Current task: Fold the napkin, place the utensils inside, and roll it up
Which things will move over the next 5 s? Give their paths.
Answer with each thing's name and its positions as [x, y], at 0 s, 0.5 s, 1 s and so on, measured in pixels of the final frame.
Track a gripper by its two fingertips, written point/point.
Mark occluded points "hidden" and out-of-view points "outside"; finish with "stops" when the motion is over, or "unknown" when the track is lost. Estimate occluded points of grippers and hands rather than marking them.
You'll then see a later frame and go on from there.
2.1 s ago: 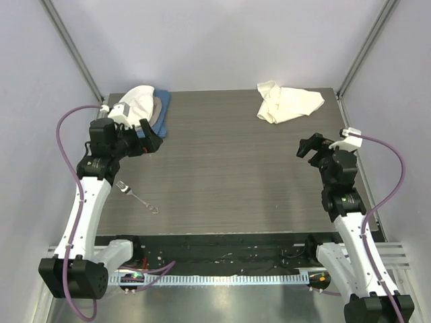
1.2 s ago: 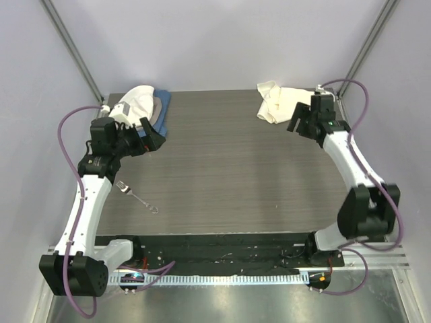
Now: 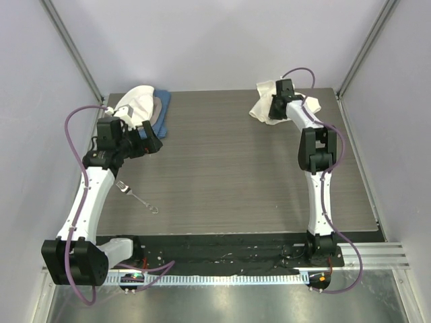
cream cloth napkin: [283, 104] [224, 152] [224, 177] [224, 178] [224, 178] [225, 178] [222, 165] [224, 153] [230, 156] stops
robot's left gripper: [140, 148]/[162, 143] [151, 151]/[171, 145] [170, 173]/[187, 168] [175, 182]/[189, 179] [186, 178]/[191, 177] [189, 180]/[189, 180] [188, 145]/[188, 145] [160, 144]/[160, 144] [167, 174]/[167, 174] stops
robot's right gripper: [271, 118]/[271, 118] [222, 147]/[222, 147] [248, 171]/[259, 168] [247, 173]/[259, 171] [239, 188]/[251, 185] [242, 200]/[252, 196] [255, 159]/[255, 159] [299, 86]/[299, 86] [264, 160]/[277, 160] [252, 158]/[262, 159] [250, 161]/[257, 162]

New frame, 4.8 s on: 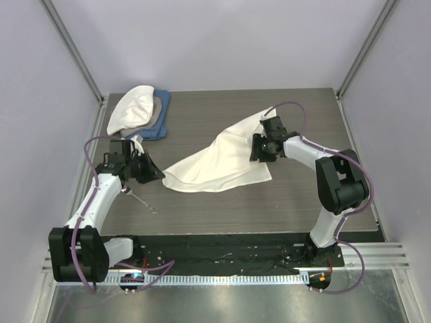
cream cloth napkin: [229, 156] [227, 157] [218, 142] [227, 118] [227, 124] [233, 108] [244, 118] [243, 135] [241, 154] [240, 159] [240, 159]
robot's left gripper: [164, 175]/[164, 175] [163, 174]/[163, 174] [154, 138]/[154, 138] [126, 88]/[126, 88] [156, 87]/[156, 87] [177, 48]/[177, 48] [192, 128]/[192, 129] [175, 191]/[198, 195] [142, 150]/[166, 146] [119, 153]/[140, 142] [116, 154]/[138, 143]
robot's right gripper: [251, 160]/[260, 160] [251, 162]/[251, 162] [263, 103]/[263, 103] [318, 61]/[318, 61] [296, 66]/[296, 66] [314, 37]/[314, 37] [314, 121]/[314, 121] [305, 163]/[320, 171] [266, 162]/[280, 162] [204, 188]/[216, 181] [178, 210]/[186, 201]

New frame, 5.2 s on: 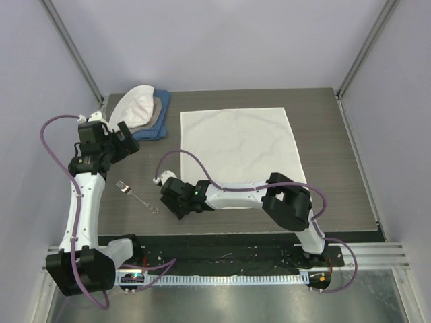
cream cloth napkin: [240, 159] [240, 159] [240, 159] [240, 159] [237, 163] [232, 168] [237, 163] [243, 158] [247, 153] [251, 148] [254, 144]
robot's right gripper: [177, 211]/[185, 203] [179, 209]/[186, 202] [180, 210]/[186, 204] [182, 207]/[187, 204] [179, 212]/[179, 212] [183, 204]/[183, 204] [220, 160]/[220, 160] [236, 141]/[236, 141] [250, 126]/[250, 126] [256, 121]/[256, 121] [261, 113]/[261, 113]

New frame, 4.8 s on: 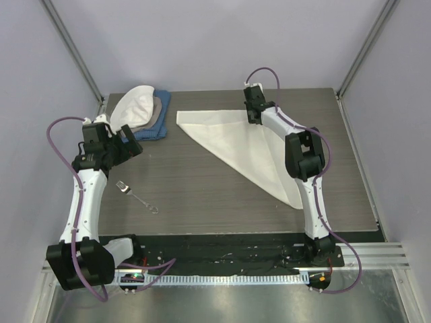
cream cloth napkin: [253, 145] [256, 141] [257, 140] [259, 138] [261, 138] [262, 137] [264, 134] stops
robot's right gripper: [257, 119]/[257, 119] [268, 105]/[268, 105] [272, 103]/[272, 103] [278, 103]/[278, 103] [280, 103]/[280, 103] [284, 103]/[284, 103] [287, 95]/[287, 95] [291, 100]/[291, 100] [291, 100]/[296, 101] [289, 109]/[303, 110] [287, 135]/[296, 135]

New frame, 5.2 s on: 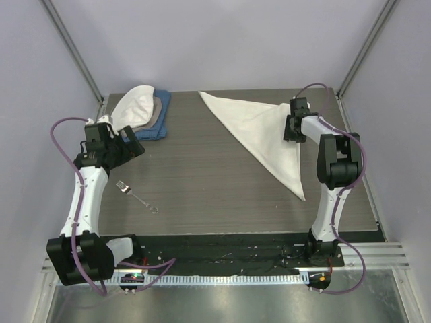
cream cloth napkin: [267, 135] [267, 136] [269, 137] [271, 138] stops
robot's right gripper: [289, 140]/[297, 141] [290, 142]/[297, 144] [293, 144]/[296, 145] [297, 146]/[300, 146] [301, 148]/[303, 149] [301, 146]/[312, 149] [302, 135]/[311, 138] [307, 120]/[312, 122] [301, 120]/[306, 121] stops

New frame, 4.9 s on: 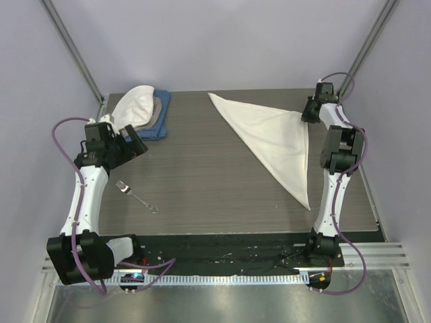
silver fork: [137, 197] [137, 197] [137, 197] [137, 197] [137, 197] [137, 197] [137, 197] [138, 196] [144, 191] [159, 184] hidden
robot's left gripper: [127, 158]/[147, 148] [127, 158]/[147, 148] [127, 158]/[147, 148] [127, 158]/[147, 148] [126, 159]/[146, 148] [116, 185]/[136, 171] [128, 206]/[138, 191] [133, 196]/[136, 192] [142, 189]/[142, 189] [159, 181]/[159, 181] [162, 180]/[162, 180]
robot's right gripper: [302, 120]/[304, 120] [304, 120]/[304, 120] [306, 116]/[306, 116] [309, 117]/[309, 117] [307, 115]/[317, 118] [293, 116]/[304, 120] [272, 128]/[283, 132] [264, 128]/[274, 131] [247, 133]/[258, 133] [185, 178]/[195, 168] [174, 198]/[183, 185]

